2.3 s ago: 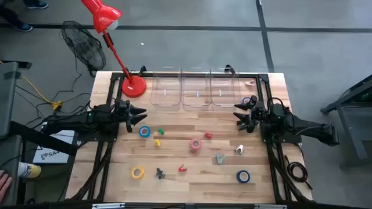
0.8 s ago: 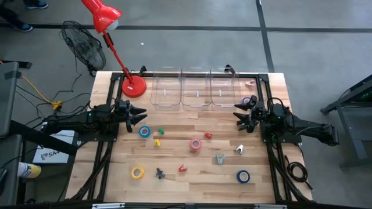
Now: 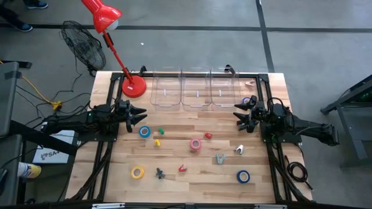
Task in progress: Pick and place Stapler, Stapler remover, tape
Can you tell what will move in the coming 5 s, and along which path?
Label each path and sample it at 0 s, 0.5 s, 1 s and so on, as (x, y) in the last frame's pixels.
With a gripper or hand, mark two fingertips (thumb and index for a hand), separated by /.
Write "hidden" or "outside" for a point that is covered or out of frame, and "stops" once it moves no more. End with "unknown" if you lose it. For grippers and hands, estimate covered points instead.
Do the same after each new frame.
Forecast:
hand on the left: outside outside outside outside outside outside (253, 198)/(260, 184) (247, 185)/(254, 173) (249, 181)/(256, 169) (251, 180)/(258, 168) (253, 179)/(260, 168)
robot's right gripper: (233, 113)/(234, 106) (233, 113)/(234, 106) (233, 112)/(234, 107) (238, 103)/(241, 100) (241, 86)/(248, 84) (248, 81)/(255, 77) (246, 81)/(251, 76) (252, 81)/(255, 74) (246, 87)/(249, 81) (245, 86)/(252, 82) (245, 83)/(255, 82)

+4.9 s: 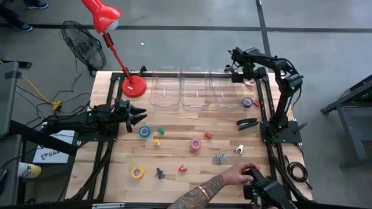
hand on the left: (253, 179)/(260, 168) (256, 180)/(264, 169) (261, 182)/(270, 170) (259, 186)/(267, 175) (260, 185)/(268, 173) (260, 183)/(268, 172) (258, 181)/(267, 170) (258, 179)/(266, 170) (258, 180)/(267, 170) (259, 180)/(268, 170) (262, 182)/(270, 171)
hand on the right: outside outside (250, 192)/(264, 192) (248, 191)/(261, 191) (251, 189)/(263, 189) (251, 186)/(263, 187) (250, 184)/(262, 186) (250, 183)/(262, 185) (251, 184)/(263, 185) (252, 185)/(263, 186) (254, 188)/(265, 188)
robot's right gripper: (245, 84)/(254, 82) (244, 79)/(255, 79) (247, 71)/(255, 76) (245, 80)/(250, 87) (250, 78)/(253, 87) (251, 80)/(253, 88) (250, 81)/(251, 90) (248, 85)/(247, 91) (249, 87)/(249, 89) (248, 86)/(249, 88) (251, 79)/(252, 81)

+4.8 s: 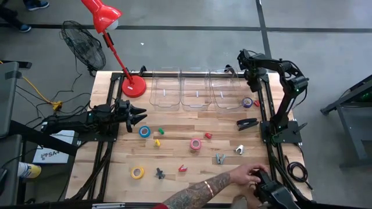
hand on the left: (260, 181)/(268, 170) (265, 188)/(273, 176) (264, 199)/(273, 188) (250, 204)/(257, 193) (235, 204)/(241, 191) (234, 204)/(239, 192) (250, 208)/(258, 203) (259, 208)/(267, 200) (263, 208)/(271, 204) (266, 208)/(275, 206) (262, 208)/(270, 204)
hand on the right: (253, 186)/(264, 186) (254, 193)/(266, 194) (253, 200)/(266, 202) outside outside outside outside outside outside outside outside
robot's right gripper: (249, 82)/(250, 85) (248, 74)/(250, 76) (238, 68)/(240, 69) (226, 77)/(229, 77) (220, 86)/(223, 86) (218, 86)/(224, 85) (232, 85)/(240, 83) (249, 85)/(257, 85) (249, 91)/(254, 97) (247, 94)/(250, 100) (243, 95)/(246, 101)

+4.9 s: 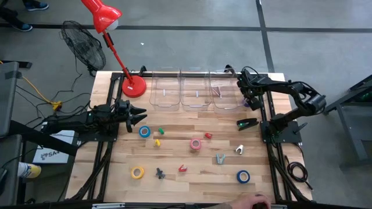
purple tape roll: (248, 102) (248, 101) hidden hidden hidden hidden hidden hidden hidden (198, 102) (198, 102)
hand on the left: (262, 208)/(270, 204) (262, 208)/(271, 204) (261, 208)/(268, 203) (261, 208)/(265, 202) (245, 208)/(246, 200) (215, 207)/(215, 199) (202, 207)/(205, 201) (198, 208)/(202, 203) (194, 208)/(199, 204) (196, 208)/(202, 206) (219, 208)/(225, 204)
robot's right gripper: (243, 95)/(246, 101) (244, 97)/(245, 98) (248, 90)/(249, 91) (238, 67)/(239, 67) (204, 69)/(205, 69) (190, 84)/(190, 83) (193, 93)/(194, 93) (197, 100)/(198, 99) (196, 101)/(198, 100) (195, 100)/(199, 97) (215, 85)/(220, 82)

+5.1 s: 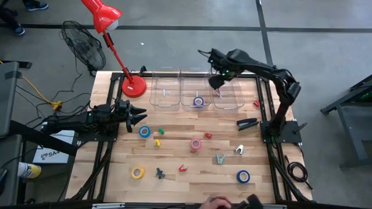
hand on the left: (224, 208)/(231, 204) (239, 208)/(252, 197) (259, 208)/(267, 206) (262, 208)/(269, 206) (263, 208)/(270, 205) (264, 208)/(272, 205) (262, 208)/(270, 205) (258, 208)/(265, 205) (254, 208)/(260, 204) (253, 208)/(261, 204) (255, 208)/(265, 202)
robot's right gripper: (221, 83)/(226, 80) (243, 86)/(248, 82) (256, 102)/(262, 99) (257, 104)/(263, 102) (257, 104)/(263, 101) (249, 96)/(256, 96) (253, 90)/(257, 95) (255, 90)/(256, 96) (252, 98)/(253, 103) (244, 94)/(247, 99) (245, 91)/(247, 96)

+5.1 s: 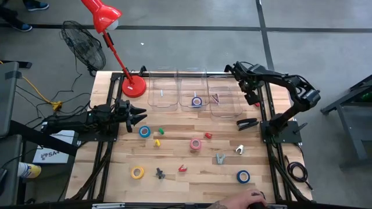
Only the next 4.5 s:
hand on the left: (256, 208)/(266, 202) (260, 208)/(271, 200) (260, 208)/(271, 200) (263, 208)/(274, 201) (269, 208)/(281, 201) stops
robot's right gripper: (244, 92)/(247, 97) (244, 87)/(245, 93) (252, 82)/(254, 88) (255, 80)/(258, 86) (257, 90)/(257, 96) (256, 94)/(258, 99) (254, 95)/(254, 100) (261, 94)/(262, 99) (265, 92)/(266, 98) (260, 97)/(260, 102)

